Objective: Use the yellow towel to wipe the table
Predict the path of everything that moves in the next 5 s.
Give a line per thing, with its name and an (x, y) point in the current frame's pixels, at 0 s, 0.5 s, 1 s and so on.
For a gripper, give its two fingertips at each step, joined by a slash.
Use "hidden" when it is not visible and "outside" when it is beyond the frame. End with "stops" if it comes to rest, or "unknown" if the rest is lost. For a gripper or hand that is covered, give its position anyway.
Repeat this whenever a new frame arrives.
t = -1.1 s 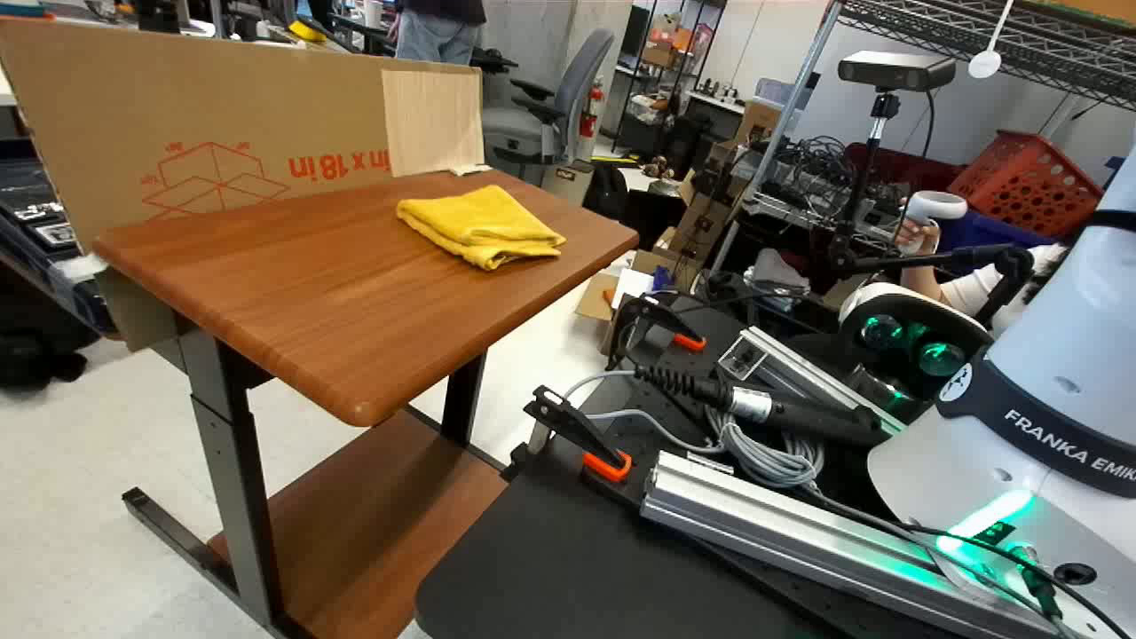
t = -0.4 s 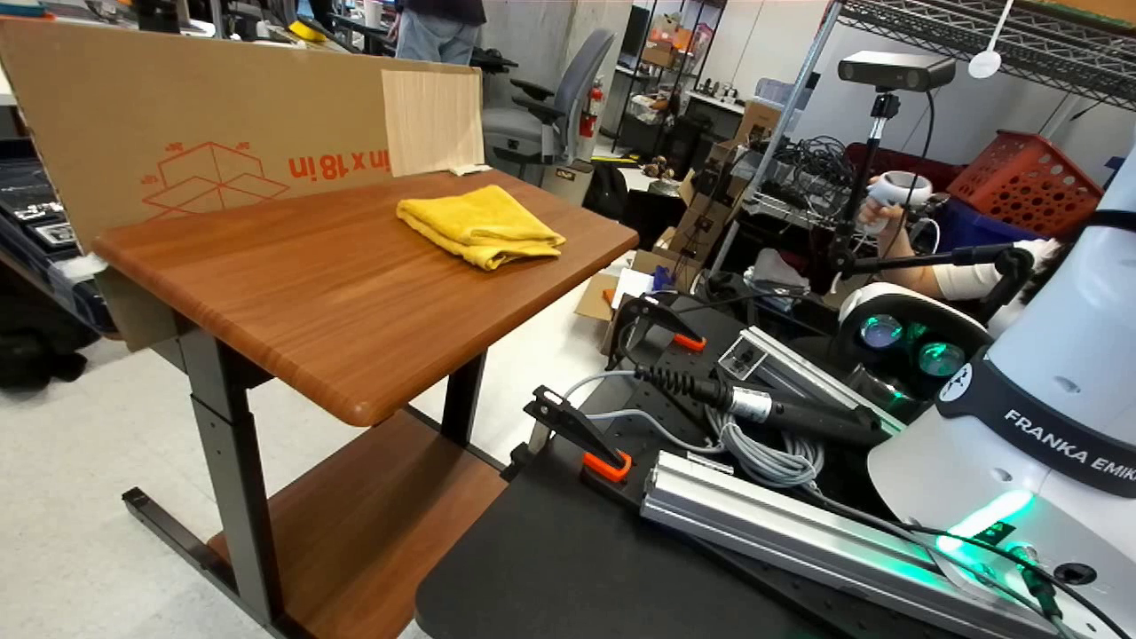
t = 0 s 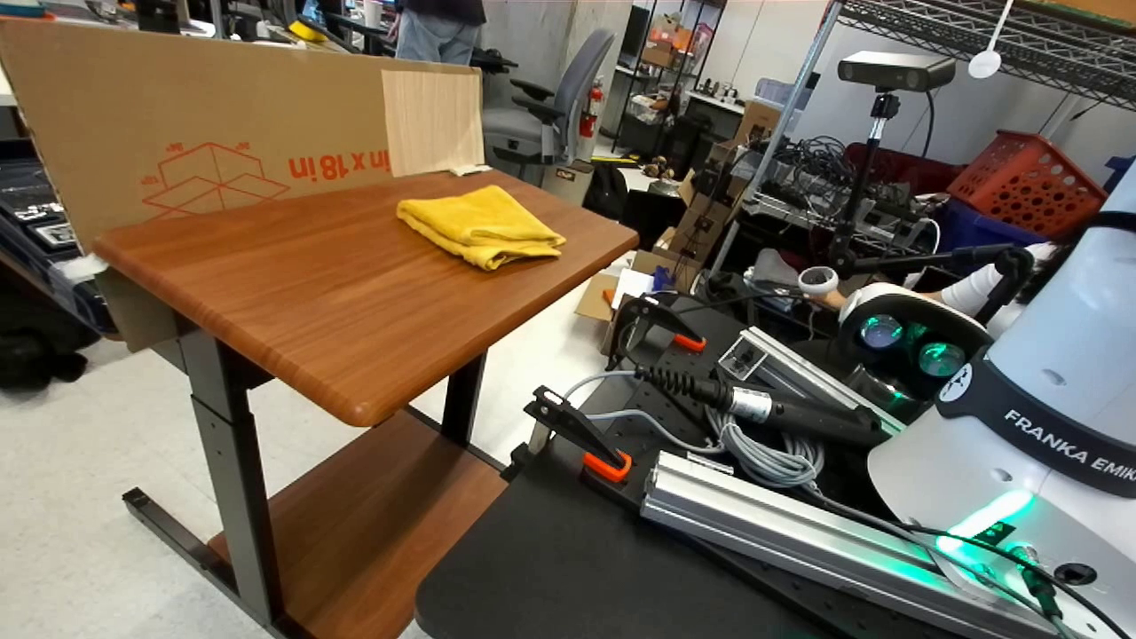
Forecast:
yellow towel: (481, 225) (481, 225) (481, 225) (481, 225) (481, 225) (483, 229) (453, 255) (403, 269) (399, 232) (459, 206) (519, 210)
gripper: outside (662, 77)/(592, 55) (638, 81)/(568, 57) (559, 135)/(494, 117) (511, 208)/(461, 192) (509, 226)/(461, 213) (494, 247)/(437, 236) (439, 271)/(368, 259) (415, 223)/(357, 199) (488, 208)/(446, 187) (544, 208)/(506, 192)

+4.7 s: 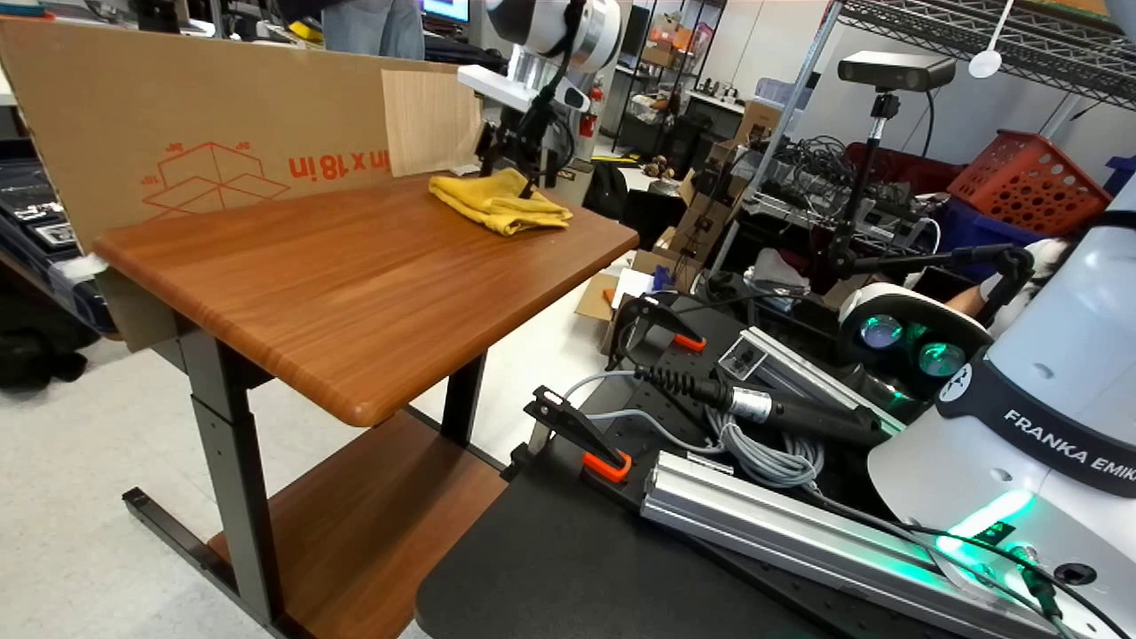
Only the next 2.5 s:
yellow towel: (499, 201) (535, 220) (552, 264) (485, 306) (438, 283) (394, 263)
gripper: (523, 206)/(486, 186) (558, 221)/(516, 207) (573, 262)/(517, 256) (497, 296)/(421, 293) (422, 261)/(346, 244) (423, 164)/(339, 124)

